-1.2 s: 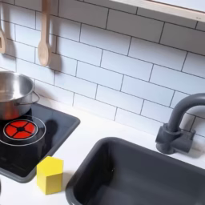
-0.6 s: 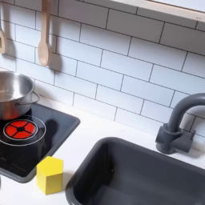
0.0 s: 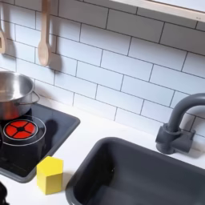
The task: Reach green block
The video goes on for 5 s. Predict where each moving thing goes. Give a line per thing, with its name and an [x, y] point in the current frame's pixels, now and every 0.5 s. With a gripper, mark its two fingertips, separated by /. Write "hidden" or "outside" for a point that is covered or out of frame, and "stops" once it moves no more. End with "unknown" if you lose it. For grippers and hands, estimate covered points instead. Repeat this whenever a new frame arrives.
gripper: outside outside outside outside outside/[1, 130] outside outside outside outside outside outside

